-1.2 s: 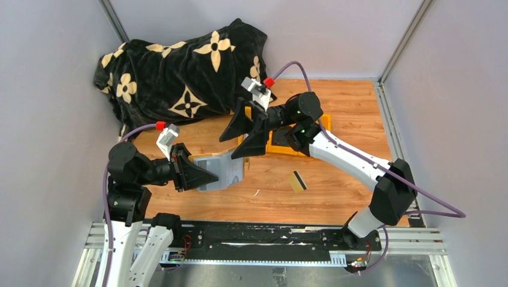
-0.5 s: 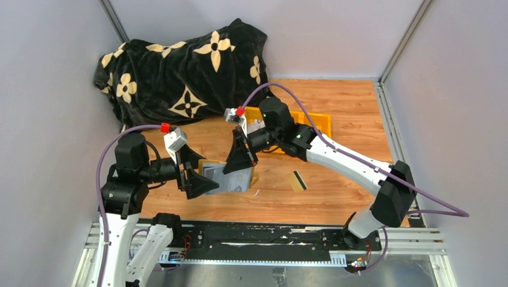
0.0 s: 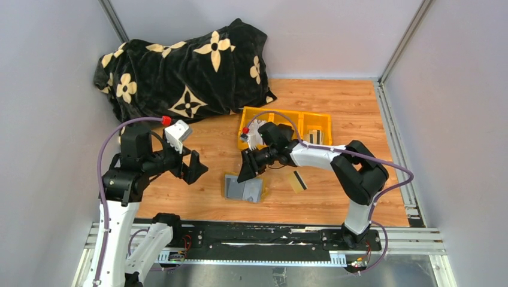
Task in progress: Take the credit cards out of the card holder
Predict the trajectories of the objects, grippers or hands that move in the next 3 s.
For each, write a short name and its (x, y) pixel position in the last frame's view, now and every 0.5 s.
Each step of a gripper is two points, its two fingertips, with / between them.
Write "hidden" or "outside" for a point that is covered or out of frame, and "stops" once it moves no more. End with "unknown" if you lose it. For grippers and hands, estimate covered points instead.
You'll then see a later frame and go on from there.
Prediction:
robot's left gripper: (190, 151)/(208, 167) (180, 144)/(201, 157) (173, 142)/(194, 147) (177, 144)/(197, 146) (177, 138)/(198, 140) (174, 136)/(196, 137) (173, 135)/(195, 136)
robot's right gripper: (238, 180)/(241, 179) (256, 149)/(270, 141) (343, 140)/(365, 149) (364, 155)/(383, 169) (358, 149)/(378, 161) (345, 146)/(366, 152) (342, 144)/(364, 148)

